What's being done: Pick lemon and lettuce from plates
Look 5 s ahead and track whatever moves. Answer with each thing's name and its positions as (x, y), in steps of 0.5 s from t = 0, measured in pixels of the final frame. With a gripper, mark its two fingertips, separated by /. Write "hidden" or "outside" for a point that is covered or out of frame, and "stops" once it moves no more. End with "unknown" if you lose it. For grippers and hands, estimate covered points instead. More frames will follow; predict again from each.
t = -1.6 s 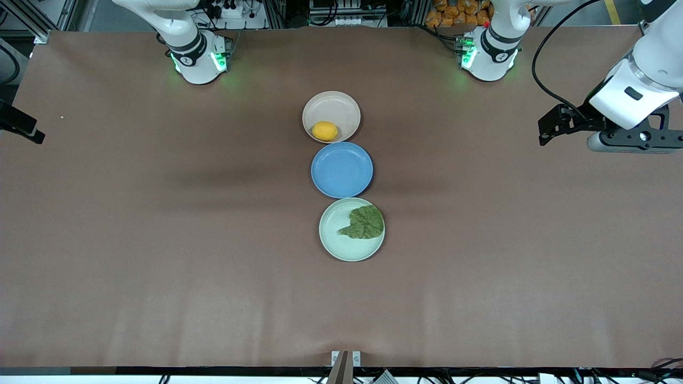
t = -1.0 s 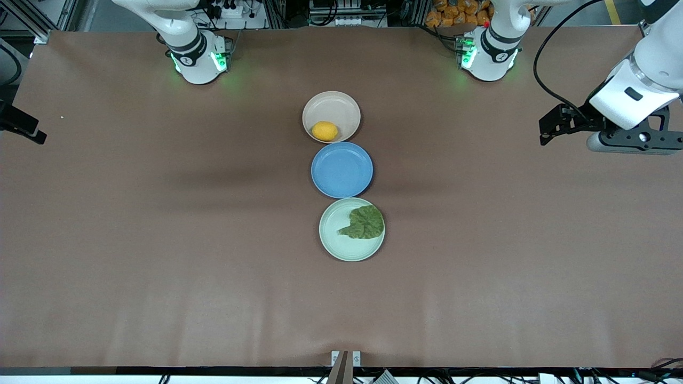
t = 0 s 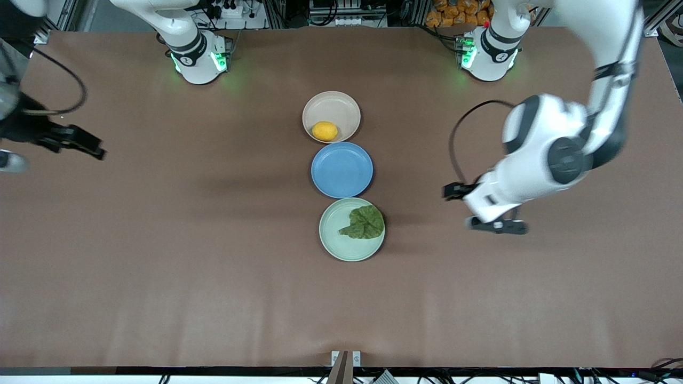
yellow lemon: (324, 131) (324, 131) (324, 131) (324, 131) (324, 131) (324, 131) (324, 131) (324, 133) (324, 135) (322, 139) (306, 152)
robot's left gripper: (448, 197)/(482, 201) (395, 212)/(425, 212) (369, 220)/(397, 218) (358, 221)/(386, 219) (355, 220)/(382, 218) (352, 219)/(379, 217) (354, 225)/(382, 224) (352, 225)/(380, 223) (353, 228)/(381, 226) (349, 228)/(377, 226) (348, 228)/(375, 226)
robot's right gripper: (61, 149)/(101, 155) (161, 151)/(196, 162) (253, 135)/(283, 145) (295, 127)/(323, 134) (309, 131)/(335, 137) (312, 127)/(338, 133) (312, 130)/(336, 135) (313, 130)/(336, 135) (313, 132)/(337, 137) (311, 138)/(336, 142) (296, 149)/(322, 152)

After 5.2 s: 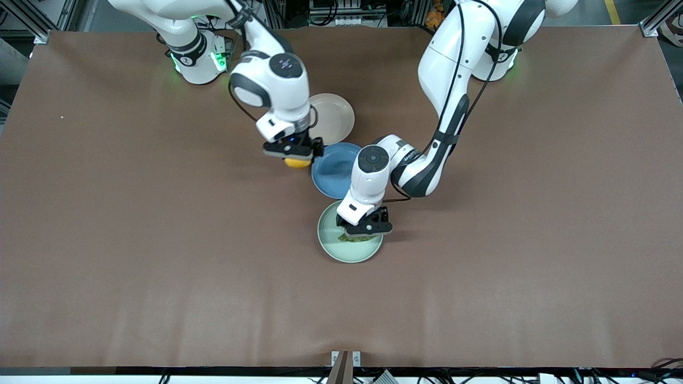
yellow lemon: (298, 159) (251, 186) (205, 194) (158, 202) (145, 209) (154, 215) (160, 213) (163, 207) (163, 209) stops
green lettuce leaf: (360, 229) (360, 236) (362, 237) (365, 238) (391, 240) (439, 241) (476, 230) (494, 216) stops
robot's left gripper: (347, 228)/(374, 225) (349, 228)/(368, 226) (356, 228)/(357, 228) (359, 227)/(360, 227) (382, 223)/(383, 222) (439, 232)/(441, 232) (485, 228)/(486, 228) (489, 218)/(505, 219) (507, 217)/(541, 219) (530, 203)/(569, 204) (561, 159)/(606, 160)
robot's right gripper: (284, 159)/(311, 162) (238, 187)/(266, 188) (174, 200)/(204, 200) (127, 205)/(157, 204) (131, 208)/(160, 207) (142, 215)/(169, 214) (146, 215)/(173, 215) (139, 216)/(167, 217) (125, 207)/(155, 209) (93, 195)/(128, 197) (47, 165)/(87, 168)

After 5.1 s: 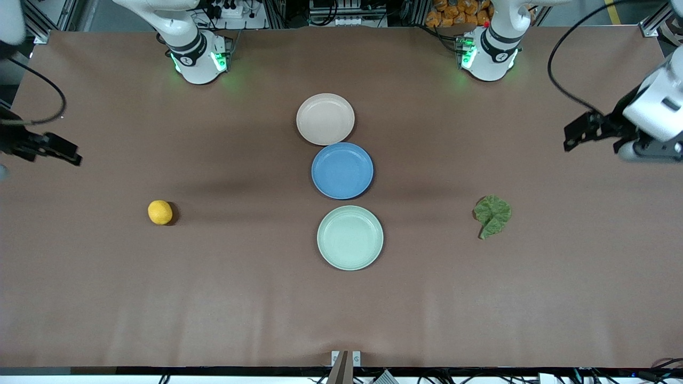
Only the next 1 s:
robot's left gripper: (565, 150)/(611, 151) (558, 141)/(604, 143) (553, 130)/(600, 133)
robot's right gripper: (38, 158)/(79, 162) outside/(41, 130) outside/(32, 116)

